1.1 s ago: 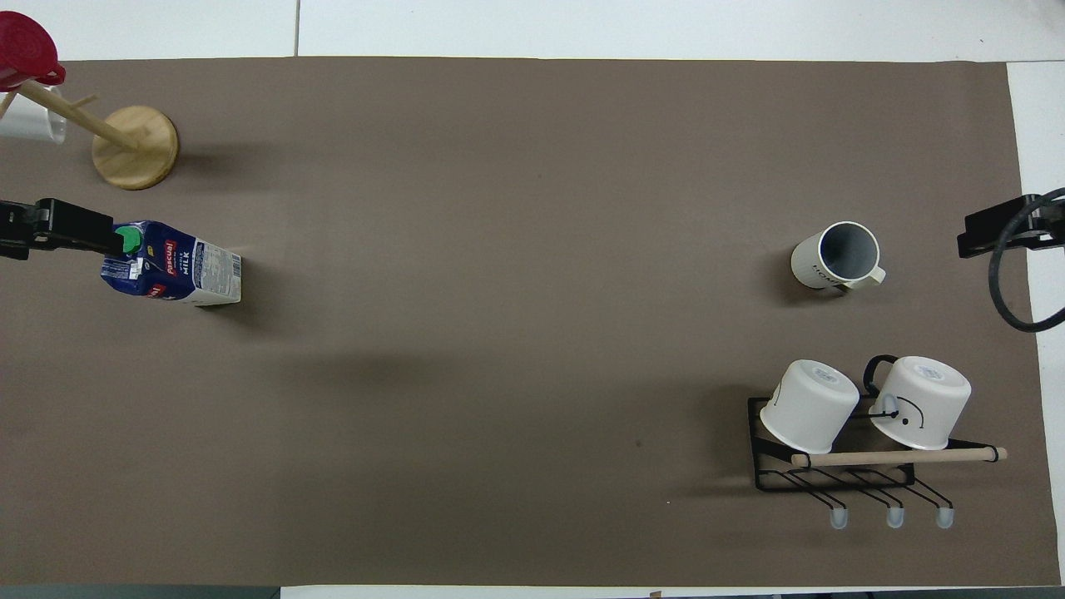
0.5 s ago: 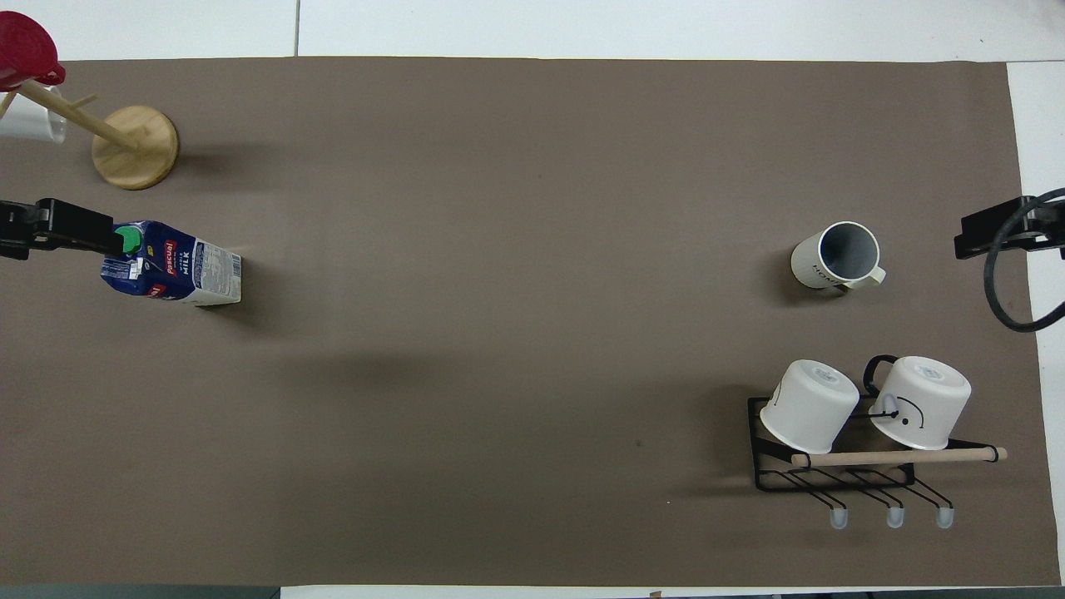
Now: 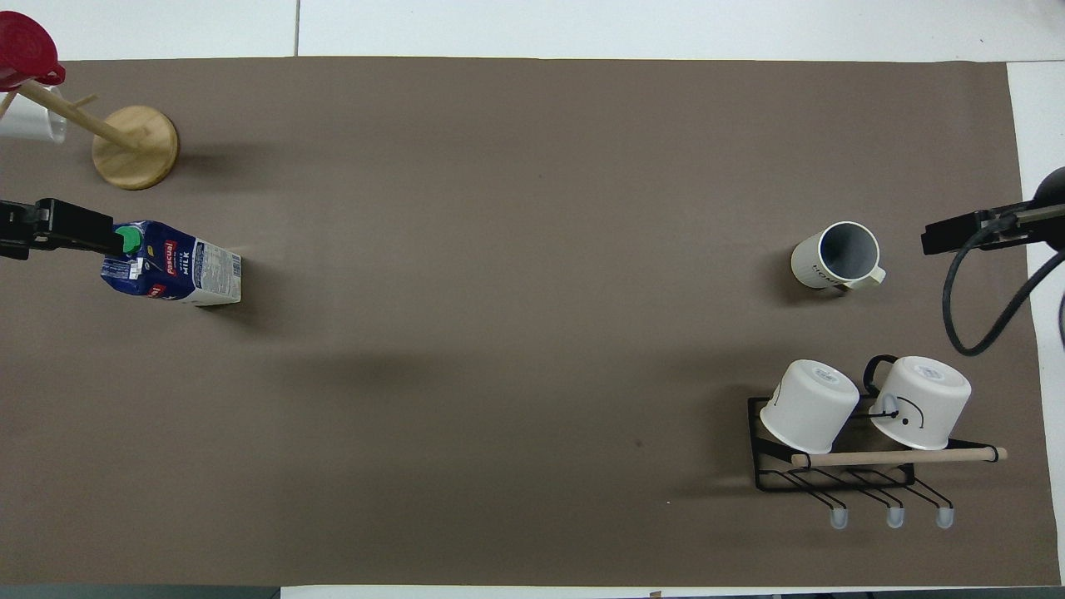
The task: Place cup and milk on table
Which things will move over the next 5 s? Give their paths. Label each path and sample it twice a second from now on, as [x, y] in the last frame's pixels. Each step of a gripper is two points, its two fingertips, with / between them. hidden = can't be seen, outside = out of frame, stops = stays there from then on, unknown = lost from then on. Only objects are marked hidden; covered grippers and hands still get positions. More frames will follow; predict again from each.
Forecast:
blue milk carton: [175, 265] [175, 265] [175, 265] [175, 265] [175, 265] [175, 265] [173, 263] [158, 256] [190, 249] [286, 248] [401, 256]
white mug with dark interior: [835, 258] [835, 258] [835, 258] [835, 258] [831, 261] [839, 239] [753, 221] [636, 244] [582, 266] [570, 274] [567, 279]
robot's left gripper: [112, 244]/[22, 248] [112, 245]/[22, 249] [126, 231]/[41, 234] [133, 247]/[59, 255] [164, 242]/[95, 248] [173, 244]/[105, 253] [168, 246]/[122, 252] [147, 240]/[116, 244] [134, 226]/[101, 230] [260, 226]/[227, 230] [403, 232]/[372, 238]
robot's right gripper: [1018, 232]/[930, 244] [964, 197]/[899, 233] [898, 215]/[851, 256] [884, 222]/[841, 265] [855, 236]/[835, 254] [862, 226]/[859, 227] [787, 208]/[784, 208] [657, 241]/[654, 241] [604, 268]/[601, 268] [596, 273]/[594, 273] [601, 275]/[583, 274]

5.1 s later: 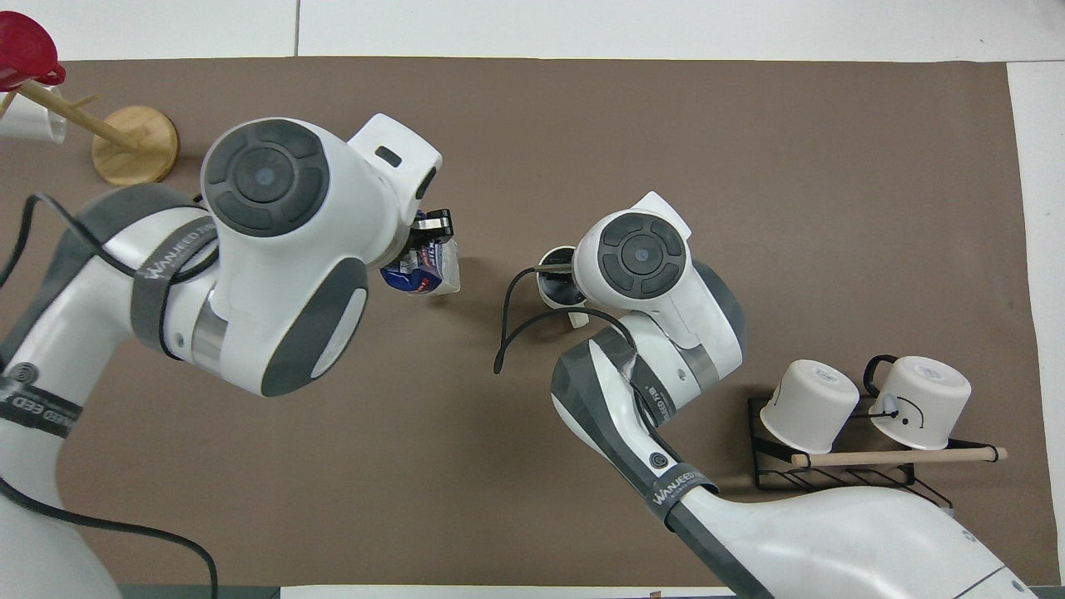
blue milk carton: [421, 258] [483, 265] [495, 267] stops
robot's left gripper: [423, 238]/[392, 244] [485, 242]/[454, 247] [503, 257]/[474, 260] [505, 258]/[470, 263] [521, 248]/[451, 258] [438, 216]/[363, 234] [298, 209]/[219, 218] [143, 240]/[60, 244] [124, 243]/[39, 248] stops
robot's right gripper: [610, 269]/[581, 268] [737, 223]/[666, 217] [869, 213]/[784, 208] [1017, 240]/[916, 230] outside/[973, 229] outside/[1009, 234] outside/[1002, 234] outside/[996, 237] outside/[995, 240] outside/[994, 246] outside/[989, 246]

